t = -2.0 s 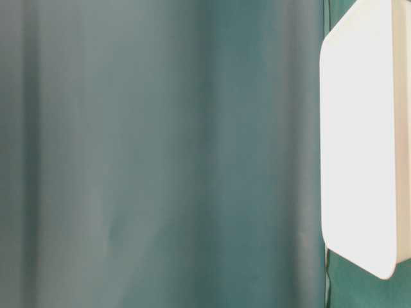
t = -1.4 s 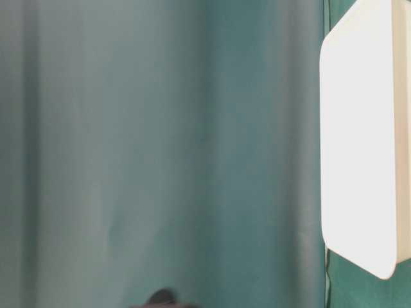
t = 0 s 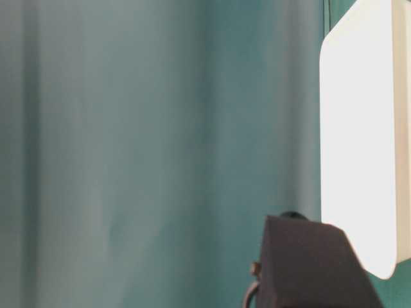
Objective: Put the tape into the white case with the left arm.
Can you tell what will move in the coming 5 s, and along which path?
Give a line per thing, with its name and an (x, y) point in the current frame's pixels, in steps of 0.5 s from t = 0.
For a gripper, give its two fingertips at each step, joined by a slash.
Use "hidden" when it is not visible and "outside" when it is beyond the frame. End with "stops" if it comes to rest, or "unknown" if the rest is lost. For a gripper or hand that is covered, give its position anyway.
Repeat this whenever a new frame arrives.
black tape roll: hidden hidden hidden (362, 244) (333, 233) (333, 220) (342, 207) (351, 194) (357, 185) stops
robot's left gripper: outside outside outside (361, 241)/(368, 245) (315, 228)/(319, 226) (312, 224)/(315, 220) (315, 219)/(319, 214) (306, 224)/(320, 204) (285, 251)/(297, 242) (281, 303)/outside outside

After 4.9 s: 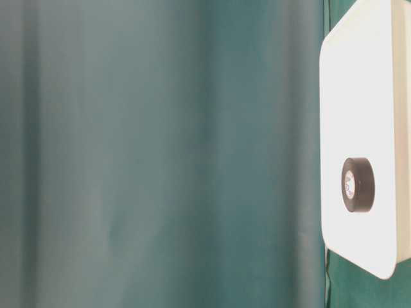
red tape roll: hidden hidden hidden hidden hidden hidden hidden hidden (400, 305) (372, 264) (344, 224)
robot's left gripper: outside outside outside outside (392, 304)/outside outside outside outside (390, 297)/outside (347, 262)/(356, 268) (328, 220)/(333, 218)

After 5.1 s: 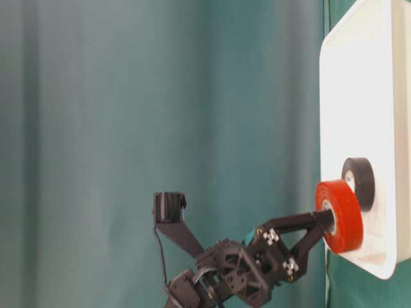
red tape roll: (339, 216) (352, 203) (372, 202) (381, 201) stops
robot's left gripper: (326, 215)/(331, 212) (334, 201)/(340, 198) (335, 204)/(348, 197) (331, 208)/(355, 197) (306, 237)/(330, 240) (311, 286)/outside outside outside outside outside (348, 213)/(396, 249)

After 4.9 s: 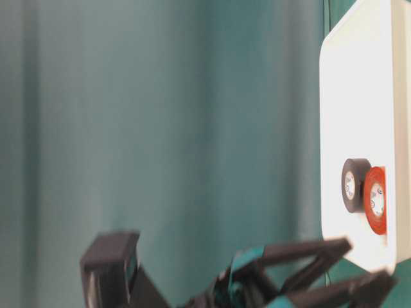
yellow tape roll: hidden hidden hidden hidden hidden hidden hidden (383, 43) (370, 94) (349, 120) (352, 127)
robot's left gripper: (342, 236)/(386, 274) (366, 139)/outside (400, 32)/outside outside outside outside outside (379, 9)/(393, 4) (356, 84)/(366, 83) (342, 114)/(350, 112) (343, 117)/(351, 115)

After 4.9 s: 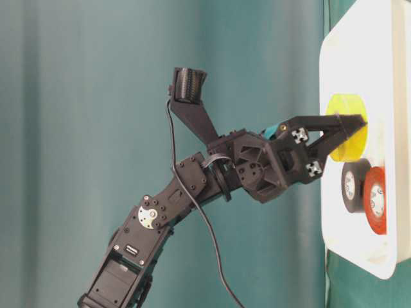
yellow tape roll: (347, 128) (369, 126) (382, 125) stops
robot's left gripper: (342, 117)/(351, 115) (333, 119)/(363, 112) (313, 149)/(340, 149) (302, 222)/(330, 238) (299, 299)/outside outside outside (324, 300)/outside (331, 249)/(373, 290) (354, 199)/(401, 228) (380, 148)/outside

